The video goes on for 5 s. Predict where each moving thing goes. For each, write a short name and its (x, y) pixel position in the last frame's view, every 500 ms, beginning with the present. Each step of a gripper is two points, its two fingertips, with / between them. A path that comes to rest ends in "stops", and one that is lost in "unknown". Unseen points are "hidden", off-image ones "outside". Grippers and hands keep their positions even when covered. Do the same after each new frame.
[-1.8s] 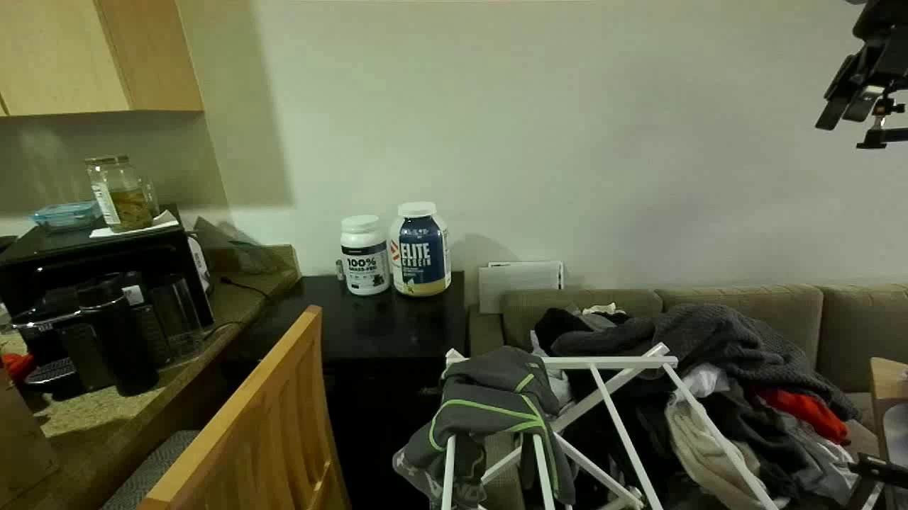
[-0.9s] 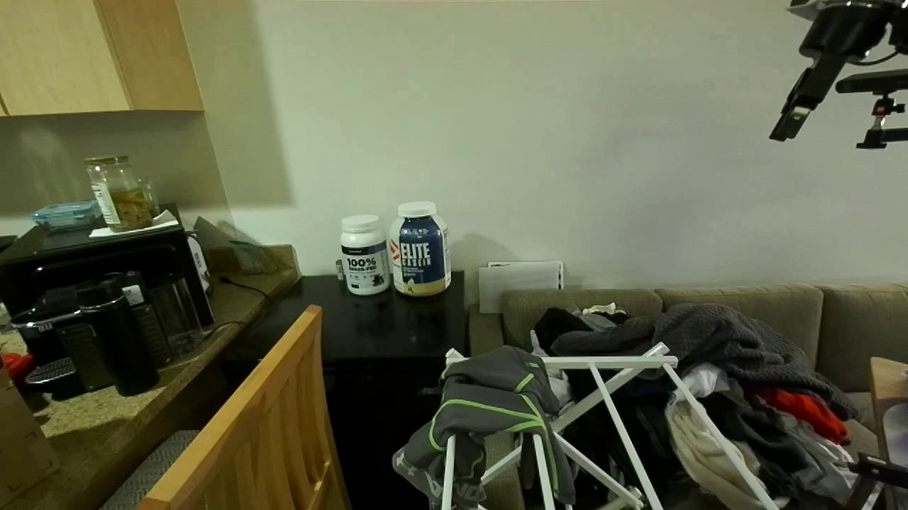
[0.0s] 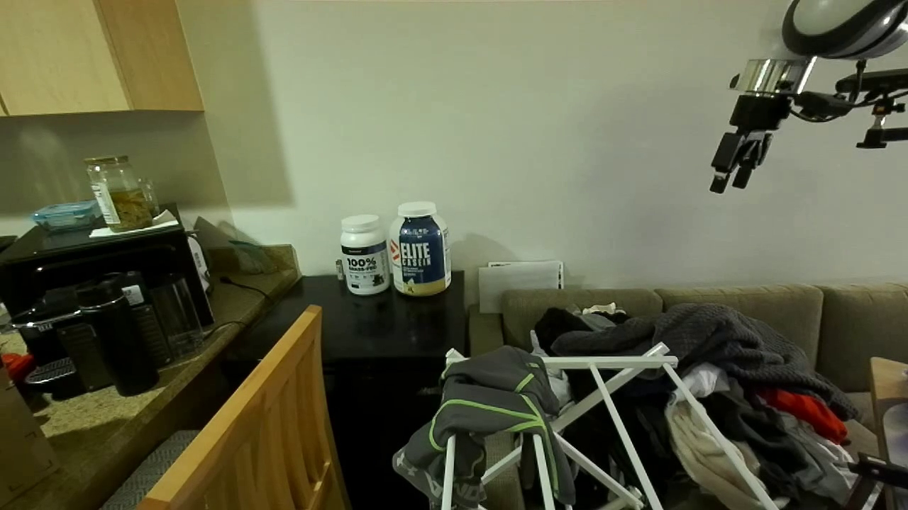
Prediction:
gripper: (738, 189)/(717, 194) (734, 219)/(711, 226) (719, 223)/(696, 232) (716, 221)/(693, 229) (716, 221)/(693, 229) (716, 242)/(691, 252) (713, 275)/(684, 286) (714, 286)/(681, 296) (718, 294)/(683, 304) (720, 308)/(685, 318) (710, 313)/(686, 319)

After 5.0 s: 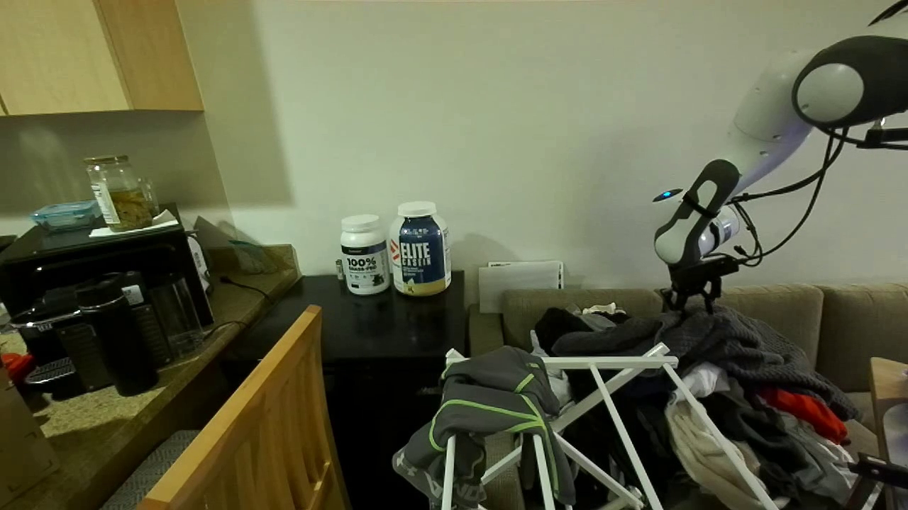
dark grey textured towel: (717, 347) (714, 346) (700, 335) (686, 324) (675, 317) (663, 311) (668, 318) (678, 327) stops
gripper: (710, 313)/(686, 319) (697, 312)/(690, 313) (672, 299)/(671, 299) (626, 253)/(624, 253) (598, 226)/(596, 226) (589, 229)/(587, 229) (594, 241)/(592, 241) (608, 251)/(594, 254) (654, 260)/(627, 268) (706, 272)/(676, 284) (728, 281)/(698, 293)

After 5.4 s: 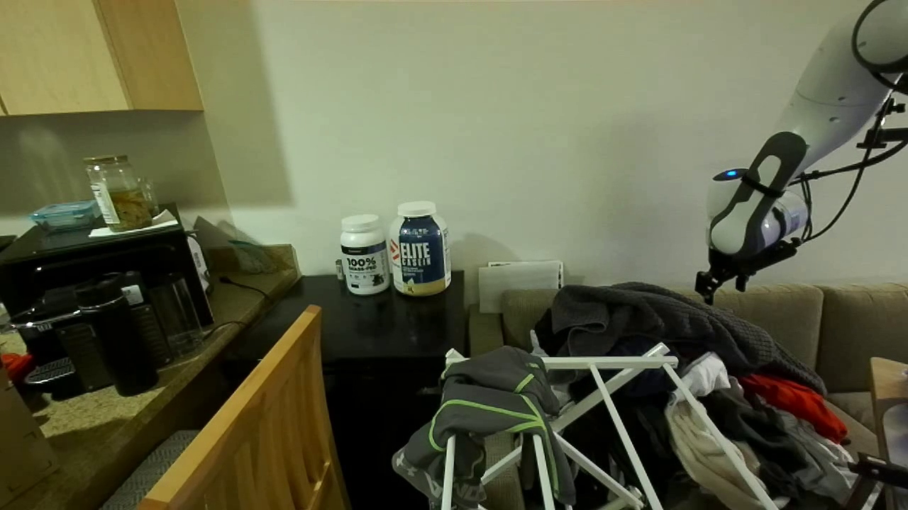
dark grey textured towel: (678, 327) (678, 327) (678, 327) (678, 328) (678, 329) (677, 329) (677, 329) (665, 332) (649, 337) (635, 358) (643, 374)
gripper: (739, 291)/(710, 304) (729, 305)/(704, 316) (718, 299)/(706, 314) (711, 307)/(703, 324) (694, 317)/(688, 333) (692, 325)/(690, 332) (698, 325)/(697, 327) (660, 315)/(660, 318) (643, 304)/(642, 306) (645, 304)/(645, 306) (656, 312)/(655, 317)

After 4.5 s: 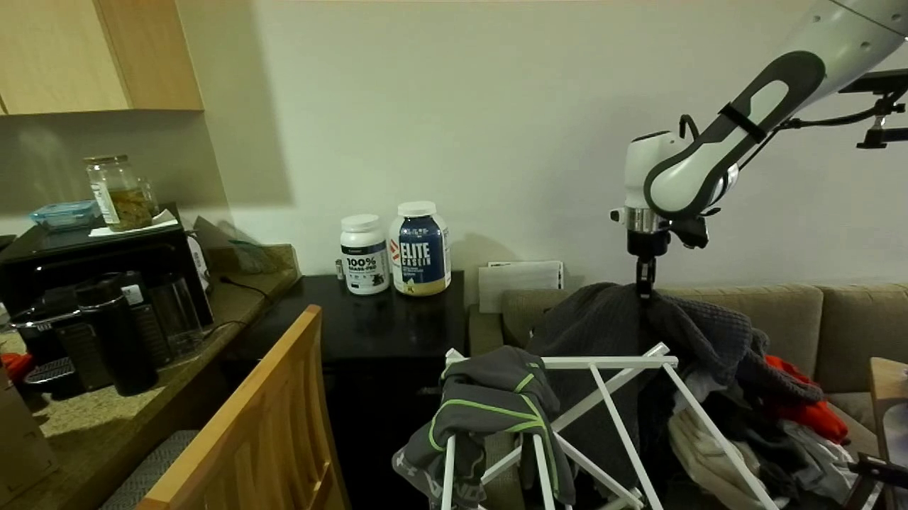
dark grey textured towel: (634, 360) (644, 375) (653, 388) stops
gripper: (646, 305)/(646, 307) (656, 312)/(656, 317) (679, 296)/(674, 310) (706, 290)/(698, 308) (707, 306)/(699, 325) (699, 303)/(678, 319) (702, 310)/(671, 320) (704, 317)/(668, 322) (708, 323)/(671, 325) (713, 329)/(677, 331) (706, 331)/(681, 332)

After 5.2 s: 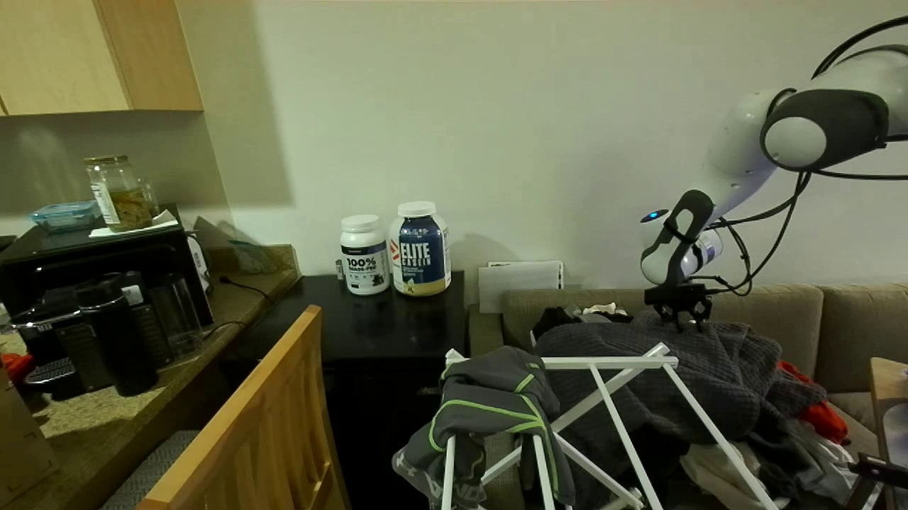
dark grey textured towel: (653, 390) (653, 390) (653, 390) (652, 383) (650, 374) (642, 368) (637, 362) (637, 359) (638, 355) (638, 350) (638, 346)
gripper: (701, 331)/(683, 331) (691, 331)/(690, 331) (689, 332)/(689, 332) (672, 316)/(671, 316) (657, 286)/(656, 286) (645, 270)/(644, 270) (639, 255)/(638, 255) (637, 248)/(636, 248) (634, 233)/(633, 233) (627, 210)/(626, 210) (631, 203)/(630, 203)

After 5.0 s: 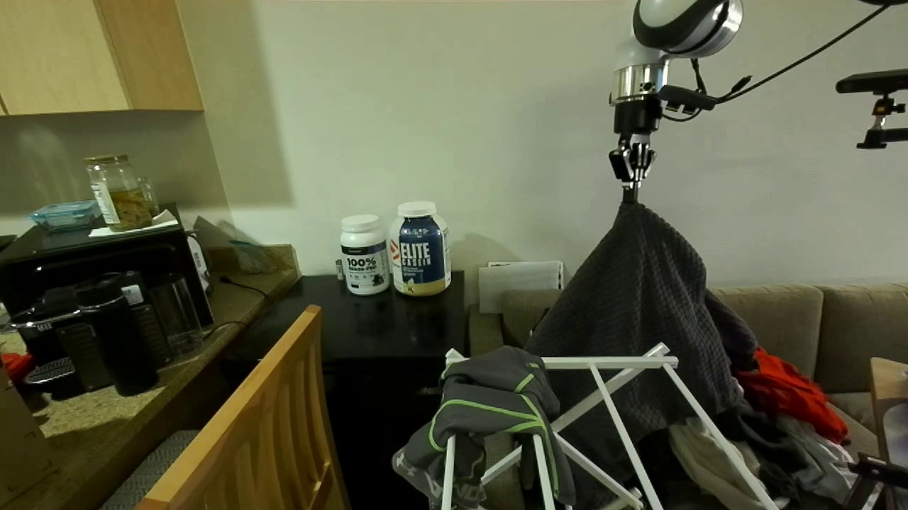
dark grey textured towel: (638, 346) (640, 344) (647, 347) (663, 359) (649, 444) (667, 462) stops
gripper: (631, 203)/(630, 203) (634, 196)/(634, 196) (653, 199)/(653, 199) (693, 200)/(693, 201) (750, 174)/(751, 174) (740, 193)/(747, 192) (720, 253)/(715, 262) (728, 297)/(706, 313) (727, 324)/(701, 341) (720, 338)/(694, 355) (723, 339)/(695, 355)

